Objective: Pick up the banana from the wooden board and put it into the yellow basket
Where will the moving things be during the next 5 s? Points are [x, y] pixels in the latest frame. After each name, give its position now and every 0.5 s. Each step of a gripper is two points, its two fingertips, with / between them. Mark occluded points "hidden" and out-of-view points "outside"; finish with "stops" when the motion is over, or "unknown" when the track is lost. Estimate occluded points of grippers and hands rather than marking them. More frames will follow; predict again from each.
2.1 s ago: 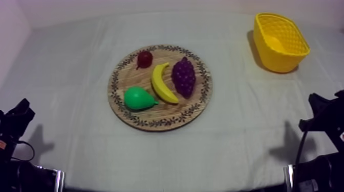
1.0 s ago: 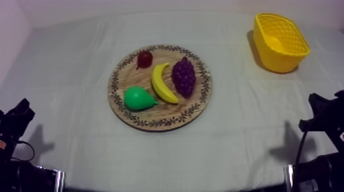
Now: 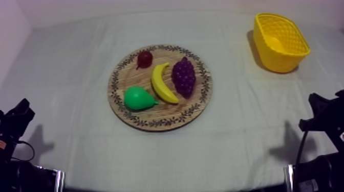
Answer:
robot's right gripper: [311, 96]/[312, 96] [310, 97]/[310, 97] [311, 65]/[311, 65] [290, 16]/[291, 16] [235, 2]/[236, 2] outside [167, 18]/[167, 18] [160, 30]/[161, 29] [137, 37]/[183, 26] [137, 46]/[181, 33] [146, 72]/[179, 60]

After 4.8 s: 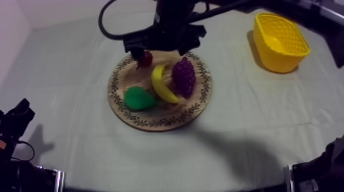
yellow toy banana: [162, 84] [162, 84] [163, 85] [166, 80] [177, 62] [209, 46] [250, 36] [292, 27] [290, 34] [283, 46] [279, 49]
robot's right gripper: [141, 64]/[179, 51] [148, 79]/[176, 69] [146, 87]/[170, 77] [152, 79]/[163, 75] [160, 65]/[173, 61] [199, 13]/[213, 11] outside [289, 12]/[299, 11] [274, 29]/[288, 26] [284, 17]/[298, 16] [307, 15]/[309, 14]

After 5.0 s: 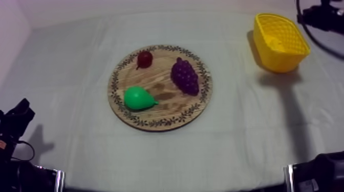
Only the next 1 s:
robot's right gripper: [307, 15]/[309, 14] [314, 70]/[315, 70] [312, 93]/[312, 93]

